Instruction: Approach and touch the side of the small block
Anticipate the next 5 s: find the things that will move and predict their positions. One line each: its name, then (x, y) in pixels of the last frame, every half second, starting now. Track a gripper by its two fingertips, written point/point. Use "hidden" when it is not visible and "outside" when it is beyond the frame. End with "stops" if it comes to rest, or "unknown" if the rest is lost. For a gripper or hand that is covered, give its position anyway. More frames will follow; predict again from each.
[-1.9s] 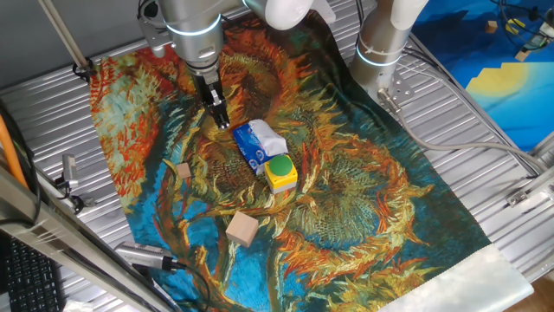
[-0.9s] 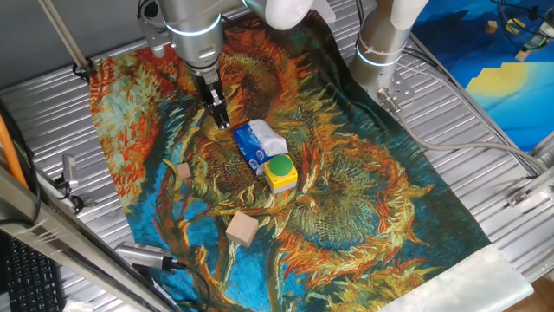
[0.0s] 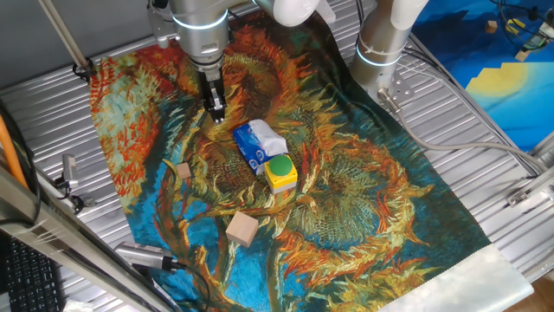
black robot gripper: (219, 122)/(218, 119) (216, 116)/(216, 113) (217, 116)/(216, 113) (217, 116)/(216, 113) (217, 116)/(216, 113) (216, 120)/(216, 117) (207, 128)/(207, 124) (194, 130)/(194, 126) (184, 128)/(184, 124) (175, 131)/(175, 127) (179, 134)/(179, 130)

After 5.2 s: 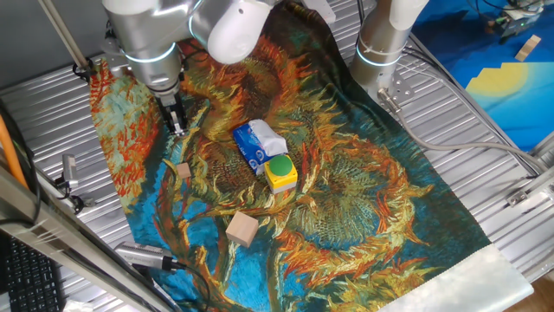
black robot gripper: (180, 135)/(180, 132) (181, 135)/(181, 132) (177, 137)/(177, 133) (180, 135)/(180, 132) (177, 141)/(177, 138) (173, 149)/(173, 146) (173, 155)/(173, 151) (173, 161)/(174, 157) (174, 164)/(175, 160) stops

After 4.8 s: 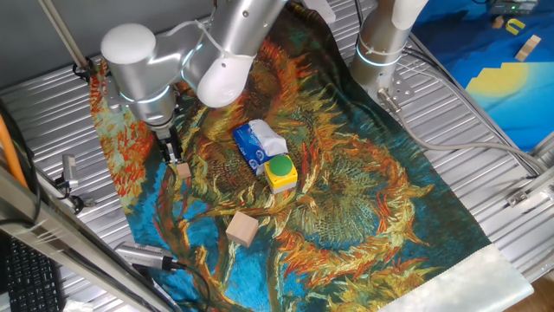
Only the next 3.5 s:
black robot gripper: (176, 165)/(177, 161) (173, 171)/(175, 167) (169, 167)/(171, 164) (169, 153)/(171, 149) (171, 140)/(171, 136) stops

